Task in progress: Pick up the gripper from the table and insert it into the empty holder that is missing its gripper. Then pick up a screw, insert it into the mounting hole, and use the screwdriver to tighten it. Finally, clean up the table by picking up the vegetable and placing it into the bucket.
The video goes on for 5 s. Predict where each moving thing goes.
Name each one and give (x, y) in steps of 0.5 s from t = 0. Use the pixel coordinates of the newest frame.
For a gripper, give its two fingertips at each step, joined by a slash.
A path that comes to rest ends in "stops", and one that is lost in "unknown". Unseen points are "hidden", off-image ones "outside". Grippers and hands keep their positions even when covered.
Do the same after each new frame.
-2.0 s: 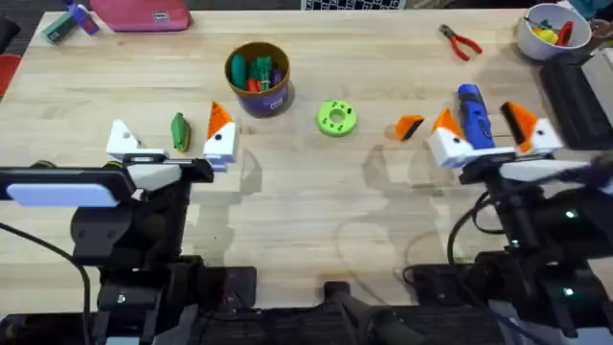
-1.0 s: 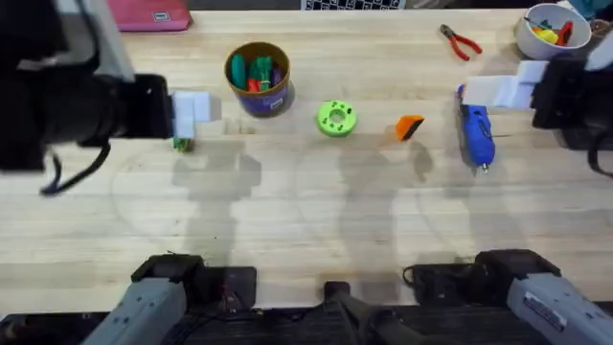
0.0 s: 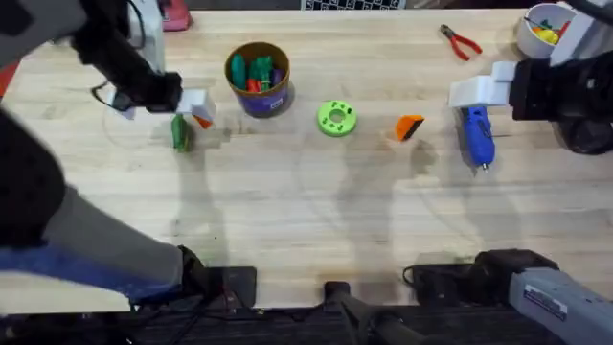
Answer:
robot's left gripper: (165, 125)/(207, 123) (174, 134)/(203, 134) (189, 133)/(189, 133) (169, 96)/(169, 96) (146, 92)/(198, 92) (181, 101)/(244, 106) (184, 100)/(245, 108) (150, 23)/(227, 43) (201, 67)/(265, 103) (242, 103)/(289, 139) (271, 134)/(306, 172)

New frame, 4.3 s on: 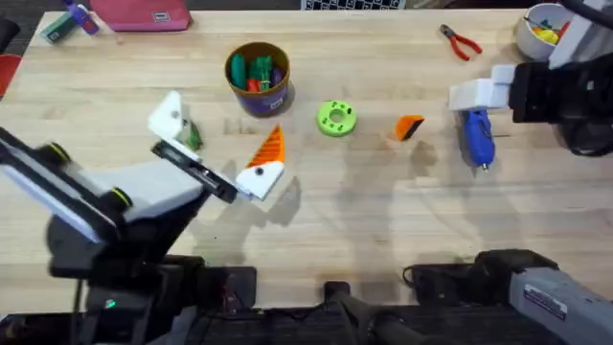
orange gripper fingertip: (409, 127) (409, 127) (409, 127) (409, 127) (409, 127) (409, 127) (409, 127) (409, 127) (408, 127) (407, 121) (356, 28)
robot's left gripper: (227, 92)/(280, 127) (264, 129)/(301, 163) (273, 135)/(307, 175) (278, 139)/(310, 182) stops
robot's right gripper: (457, 102)/(512, 103) (457, 102)/(512, 103) (457, 102)/(512, 103) (457, 102)/(512, 103) (457, 102)/(512, 103) (455, 107)/(509, 108) (407, 104)/(450, 100) (397, 122)/(432, 117) (411, 125)/(419, 123) (413, 118)/(413, 118) (369, 27)/(369, 27)

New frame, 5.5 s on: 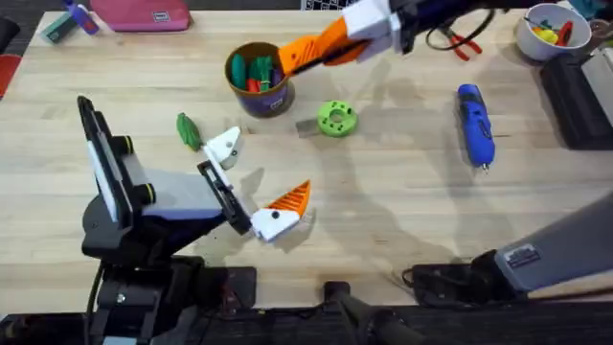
orange gripper fingertip: (304, 55) (288, 74) (271, 83) (273, 112) (274, 141) (269, 142) (264, 145) (260, 143) (257, 146) (252, 145) (246, 144)
robot's right gripper: (323, 52)/(323, 52) (304, 73)/(304, 73) (292, 83)/(292, 83) (293, 123)/(293, 123) (292, 139)/(292, 139) (288, 138)/(288, 138) (285, 142)/(285, 142) (280, 139)/(280, 139) (276, 143)/(276, 143) (266, 142)/(266, 142) (258, 138)/(258, 138)

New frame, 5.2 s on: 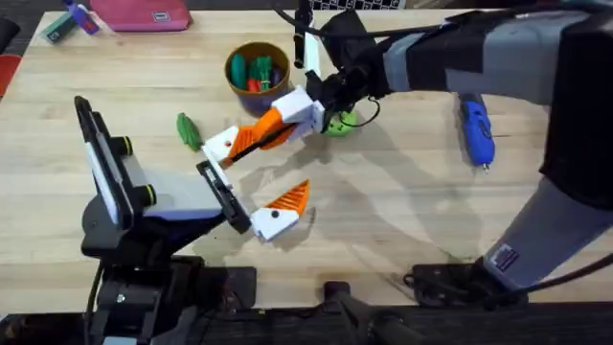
robot's right gripper: (258, 138)/(258, 138) (257, 138)/(257, 138) (256, 139)/(256, 139) (248, 127)/(258, 150) (268, 105)/(286, 128) (340, 92)/(383, 93) (342, 101)/(374, 102) (338, 110)/(357, 111) (342, 109)/(352, 109) stops

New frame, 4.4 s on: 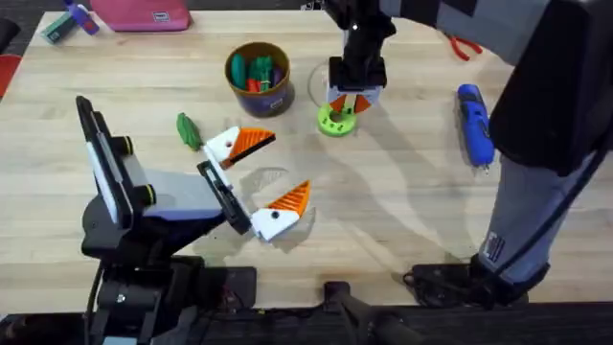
small black screw: (350, 111) (350, 111) (350, 111) (350, 111) (350, 111) (350, 111) (350, 63) hidden hidden hidden hidden
robot's right gripper: (344, 108)/(353, 108) (345, 108)/(353, 108) (350, 107)/(350, 107) (350, 107)/(350, 107) (349, 109)/(351, 109) (350, 109)/(350, 109) (355, 69)/(355, 69) (295, 22)/(295, 22) (233, 100)/(233, 100) (239, 142)/(239, 142) (228, 140)/(228, 140)

